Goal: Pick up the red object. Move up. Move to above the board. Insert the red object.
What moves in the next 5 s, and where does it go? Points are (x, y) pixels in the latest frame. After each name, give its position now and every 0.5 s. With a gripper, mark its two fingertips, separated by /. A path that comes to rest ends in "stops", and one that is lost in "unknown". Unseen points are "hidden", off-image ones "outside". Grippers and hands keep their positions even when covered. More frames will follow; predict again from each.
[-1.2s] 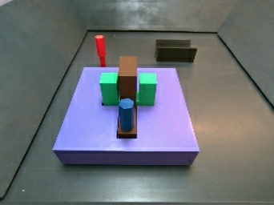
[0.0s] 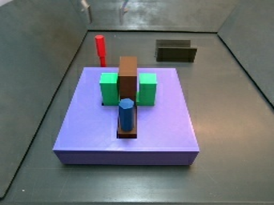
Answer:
red stepped peg: (101, 51) (101, 51) (101, 51) (97, 51) (94, 51) (94, 51) (93, 52) (91, 45) (87, 21) (83, 1) hidden
gripper: (120, 22)/(90, 22) (109, 36)/(79, 35) (108, 38)/(79, 36) (108, 47)/(80, 46) (101, 50)/(88, 49) (100, 51)/(87, 50) (100, 51)/(87, 50) (99, 49)/(86, 48) (93, 12)/(78, 11) outside outside

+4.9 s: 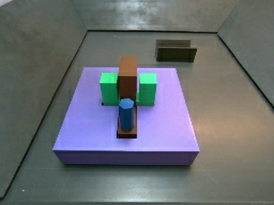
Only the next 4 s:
red stepped peg: hidden hidden hidden (139, 12) (139, 37) (130, 50) (128, 51) (129, 54) (130, 59)
gripper: outside outside outside (151, 4)/(129, 2) (149, 35)/(130, 34) (137, 47)/(119, 47) (135, 48)/(117, 48) (137, 48)/(119, 48) (139, 56)/(122, 56)

